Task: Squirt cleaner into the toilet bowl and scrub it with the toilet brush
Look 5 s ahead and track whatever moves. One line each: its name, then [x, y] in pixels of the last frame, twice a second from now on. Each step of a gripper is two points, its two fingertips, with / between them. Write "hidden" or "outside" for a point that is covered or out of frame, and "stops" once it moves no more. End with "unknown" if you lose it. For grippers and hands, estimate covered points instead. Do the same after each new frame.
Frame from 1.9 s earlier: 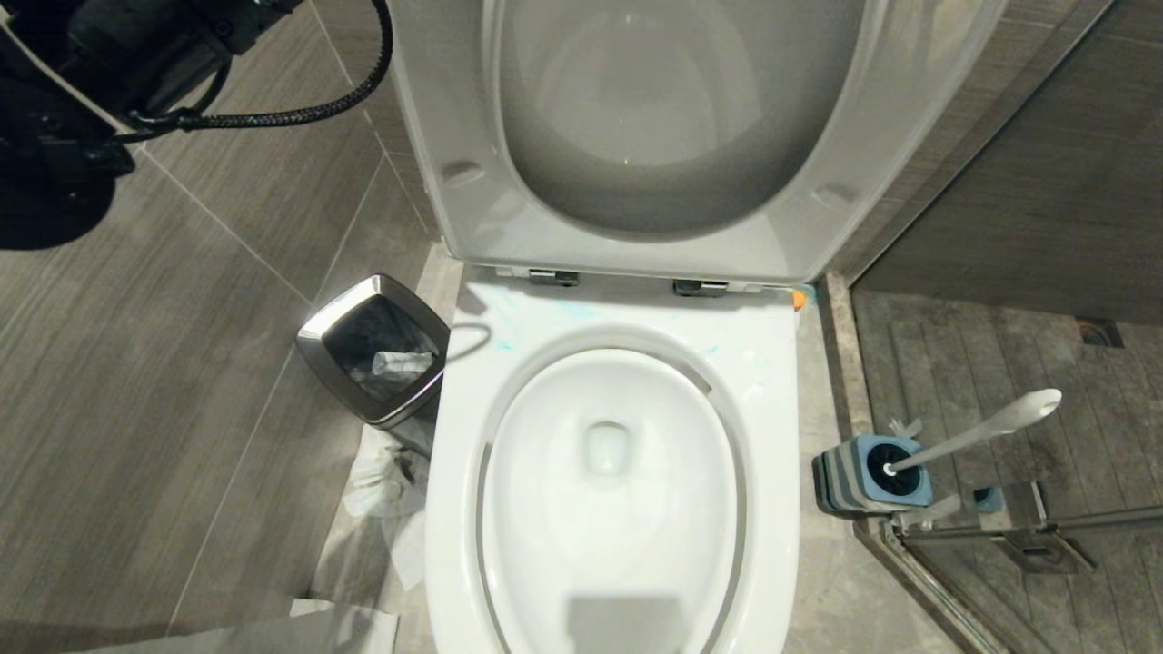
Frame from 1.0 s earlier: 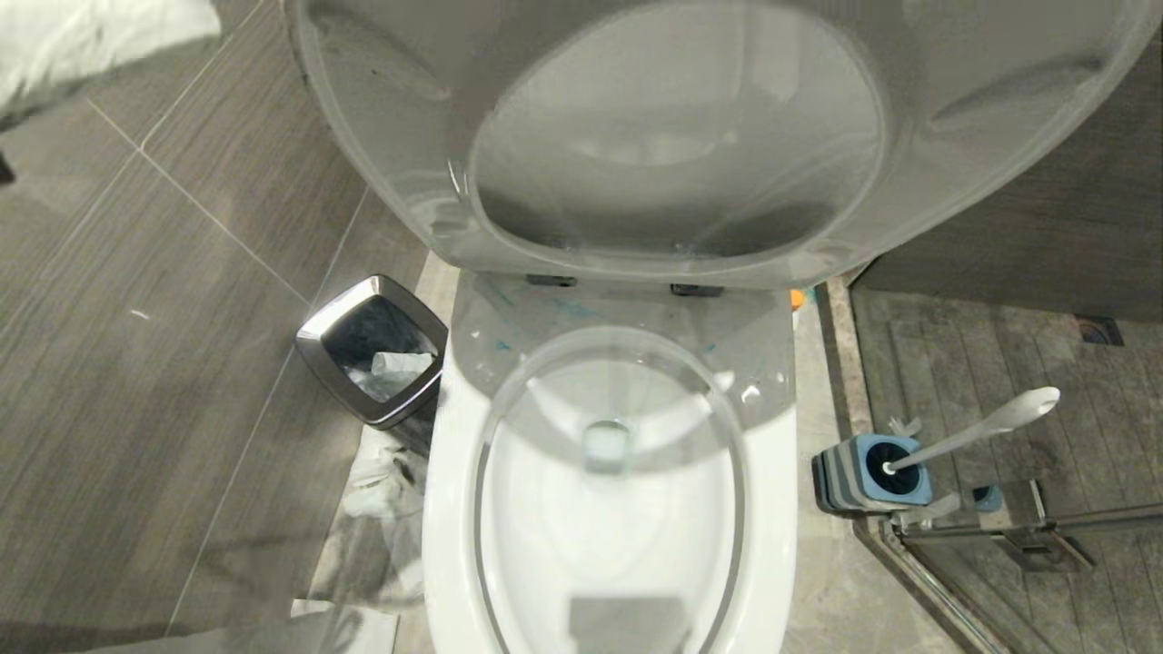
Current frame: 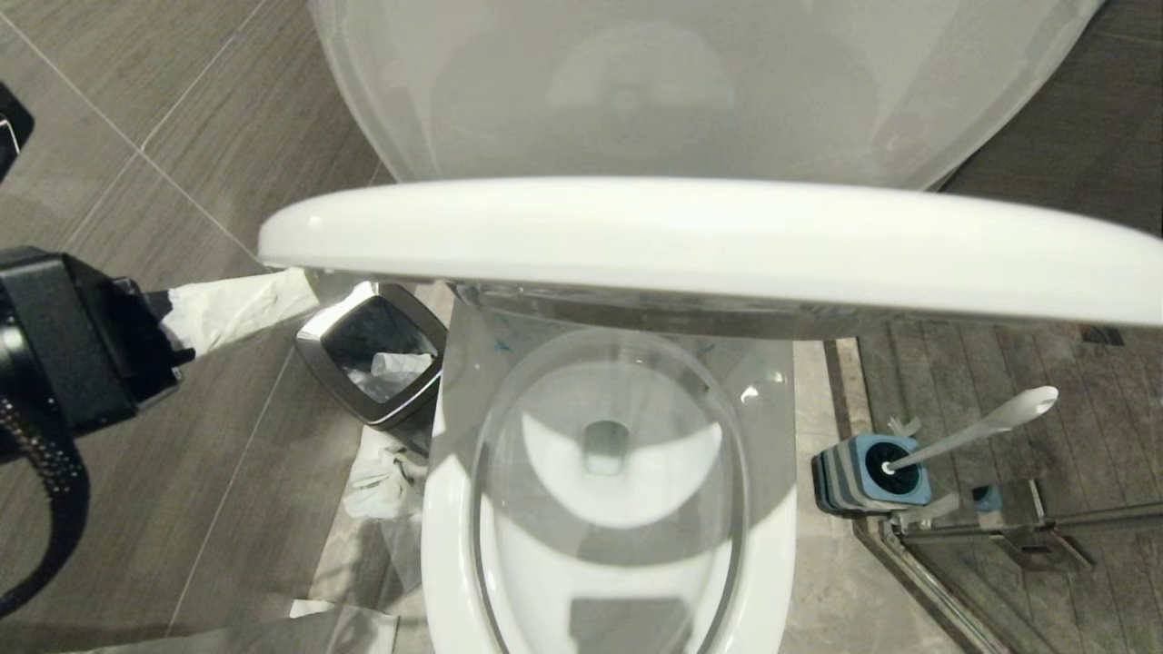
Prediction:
white toilet seat: [712, 260] [670, 290] [640, 347] [628, 373] [623, 392] [622, 406] [622, 419] [622, 432] [622, 449] [618, 481] hidden
white toilet lid: [691, 87] [674, 122] [648, 173] [633, 233] [629, 261] [629, 272] [629, 283] [627, 297] [627, 363] [618, 462] [616, 481]
robot's left gripper: [343, 283]/[344, 282] [354, 290]/[355, 290] [349, 288]/[351, 288] [352, 287]/[354, 287] [384, 279]/[385, 279] [302, 88]/[304, 87] [372, 144]/[374, 144] [480, 179]/[482, 180] [516, 331]/[518, 332] [516, 464]/[518, 465] [538, 459]/[540, 460]

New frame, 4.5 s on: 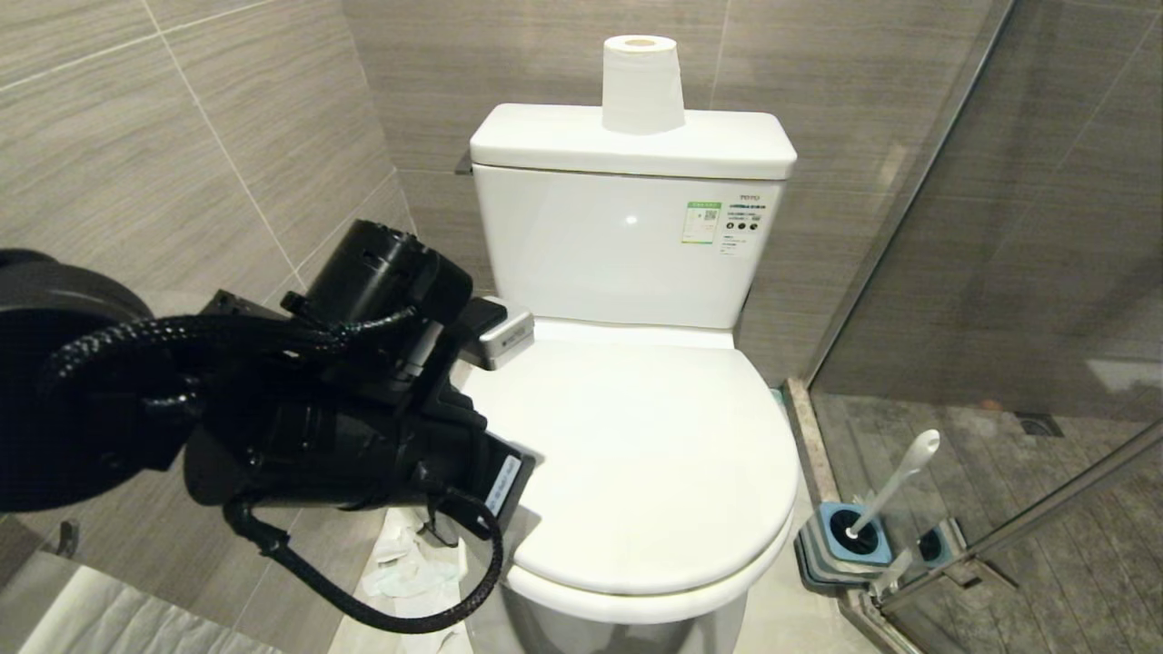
white toilet lid: [618, 469] [616, 482] [614, 495] [612, 507] stops
robot's left gripper: [518, 465]/[520, 466] [538, 461]/[540, 462] [531, 512]/[533, 513] [529, 521]/[531, 522] [518, 515]/[520, 515] [506, 521]/[509, 522] [500, 525]/[502, 525] [497, 523]/[499, 524] [475, 467]/[477, 468] [373, 456]/[375, 456] [235, 315]/[239, 316]

